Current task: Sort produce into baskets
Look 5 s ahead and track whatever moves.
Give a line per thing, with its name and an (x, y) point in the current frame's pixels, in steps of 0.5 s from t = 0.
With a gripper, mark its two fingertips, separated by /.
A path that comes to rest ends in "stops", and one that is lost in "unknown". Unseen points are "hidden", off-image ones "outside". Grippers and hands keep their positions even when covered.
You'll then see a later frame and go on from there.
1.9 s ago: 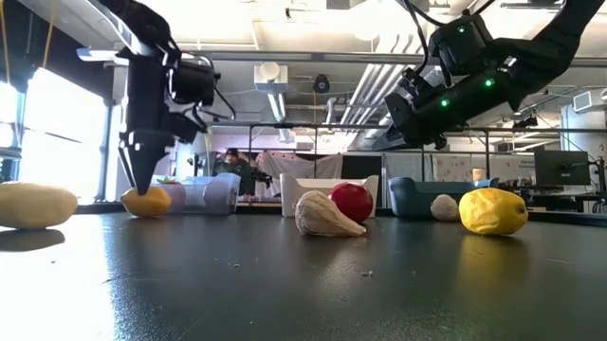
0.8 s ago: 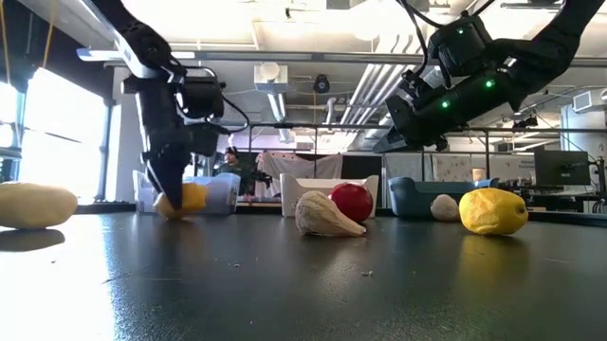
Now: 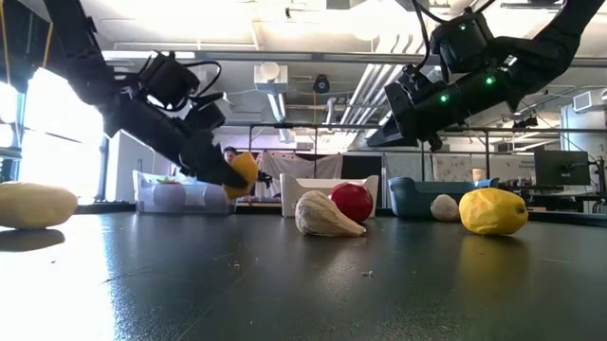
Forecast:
orange-yellow lemon: (240, 176) (249, 195) (269, 171) (307, 123) (322, 101) (333, 89) (347, 86) (360, 84) (440, 145) (461, 180) (465, 193)
left gripper: (248, 186)/(239, 180) (256, 207)/(249, 202) (278, 176)/(268, 176) (316, 123)/(305, 129) (332, 99)/(319, 108) (340, 88)/(326, 99) (336, 107)/(327, 117) (333, 125)/(327, 135) (322, 137)/(317, 146) stops
right gripper: (366, 143)/(373, 146) (366, 142)/(373, 145) (352, 115)/(358, 119) (317, 80)/(330, 95) (305, 74)/(322, 94) (303, 75)/(324, 97) (320, 75)/(341, 90) (338, 75)/(358, 82) (424, 143)/(446, 138) (448, 182)/(471, 173) (451, 192)/(476, 186)

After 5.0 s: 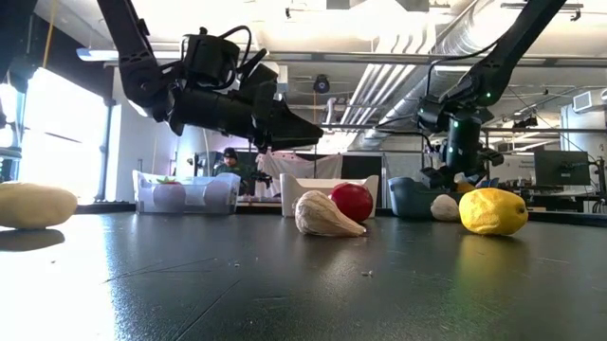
red tomato: (350, 204) (350, 204) (350, 204) (350, 204) (350, 204) (349, 203) (347, 202) (343, 201) (341, 191) (331, 163) (311, 136)
left gripper: (323, 133)/(318, 142) (322, 136)/(318, 146) (322, 136)/(318, 146) (321, 141)/(317, 151) (320, 146)/(317, 155) (314, 160)/(311, 167) (308, 175)/(304, 181) (308, 175)/(304, 180) (304, 163)/(299, 166) (296, 141)/(294, 141) (300, 133)/(299, 127)
right gripper: (451, 192)/(476, 186) (446, 190)/(479, 187) (423, 145)/(446, 138) (397, 150)/(418, 150) (372, 155)/(390, 161) (346, 170)/(363, 176) (327, 190)/(346, 189) (322, 193)/(342, 190) (322, 179)/(346, 177) (316, 144)/(341, 151) (300, 112)/(325, 127)

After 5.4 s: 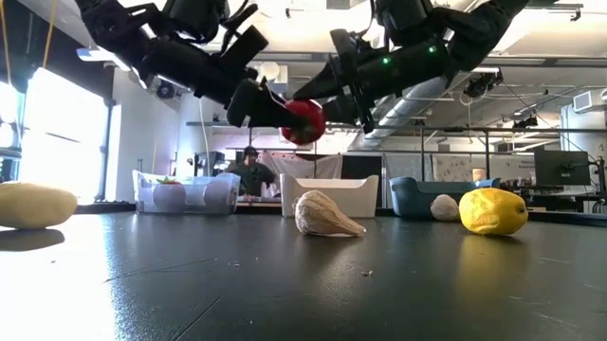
red tomato: (303, 121) (303, 119) (293, 127) (250, 139) (196, 158) (186, 171) (183, 178) (180, 185) (177, 192) (181, 194) (184, 194)
left gripper: (310, 123)/(303, 117) (310, 121)/(302, 115) (301, 131)/(291, 123) (261, 144)/(245, 137) (208, 160)/(188, 157) (198, 172)/(174, 169) (206, 168)/(182, 166) (215, 160)/(193, 161) (225, 152)/(204, 156) (243, 142)/(226, 148) (251, 135)/(240, 143)
right gripper: (292, 96)/(318, 114) (290, 90)/(316, 106) (301, 72)/(318, 90) (322, 73)/(335, 88) (327, 81)/(342, 95) (327, 81)/(342, 96) (328, 84)/(344, 99) (330, 87)/(345, 101) (332, 90)/(347, 104) (358, 131)/(371, 140) (390, 163)/(402, 167)

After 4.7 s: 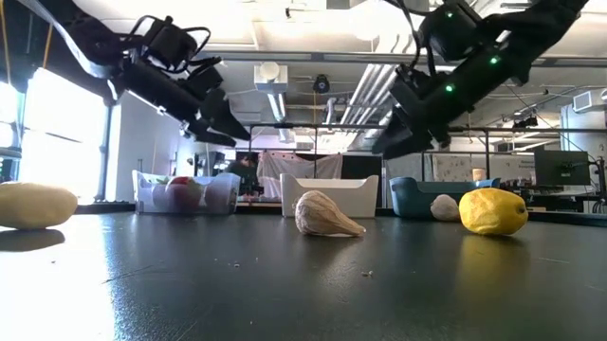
garlic bulb: (447, 208) (447, 208) (447, 208) (450, 209) (453, 210) (436, 204) (371, 158) (321, 162) hidden hidden hidden
left gripper: (251, 138)/(236, 145) (251, 133)/(243, 142) (250, 128)/(250, 138) (249, 129)/(250, 138) (249, 126)/(248, 134) stops
right gripper: (371, 151)/(383, 158) (404, 171)/(414, 172) (436, 191)/(446, 187) (439, 204)/(454, 198) (441, 210)/(458, 203) (424, 198)/(440, 196) (361, 146)/(374, 149) (311, 154)/(325, 155) (297, 171)/(305, 173) (289, 173)/(298, 175) (293, 157)/(302, 158)

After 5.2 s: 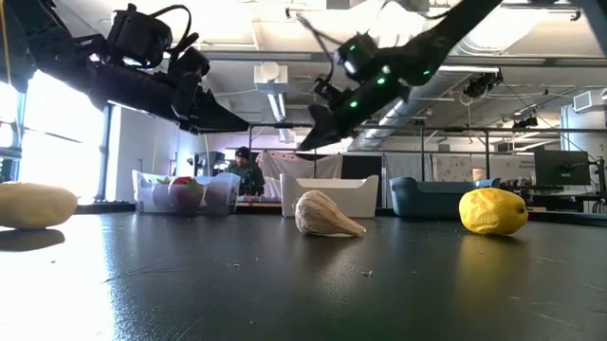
wrinkled yellow lemon: (493, 211) (493, 211) (493, 211) (493, 211) (489, 208) (476, 189) (460, 154) (448, 172) (440, 185) (434, 191) hidden
right gripper: (297, 149)/(304, 150) (351, 135)/(358, 138) (432, 142)/(449, 150) (478, 171)/(506, 179) (480, 201)/(512, 200) (471, 188)/(490, 182) (457, 156)/(469, 150) (447, 175)/(453, 169) (441, 187)/(444, 181) (434, 188)/(437, 183) (423, 168)/(428, 163)

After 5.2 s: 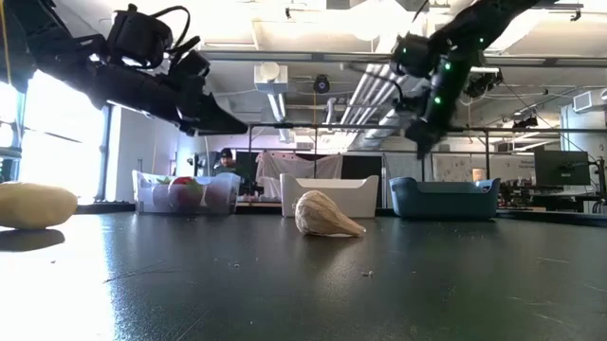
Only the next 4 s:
left gripper: (249, 128)/(250, 138) (249, 127)/(250, 138) (264, 117)/(261, 121) (310, 135)/(305, 141) (326, 155)/(320, 160) (329, 182)/(315, 184) (330, 196)/(313, 199) (320, 206)/(305, 205) (323, 207)/(312, 205)
right gripper: (419, 160)/(424, 155) (376, 161)/(383, 163) (365, 138)/(371, 142) stops

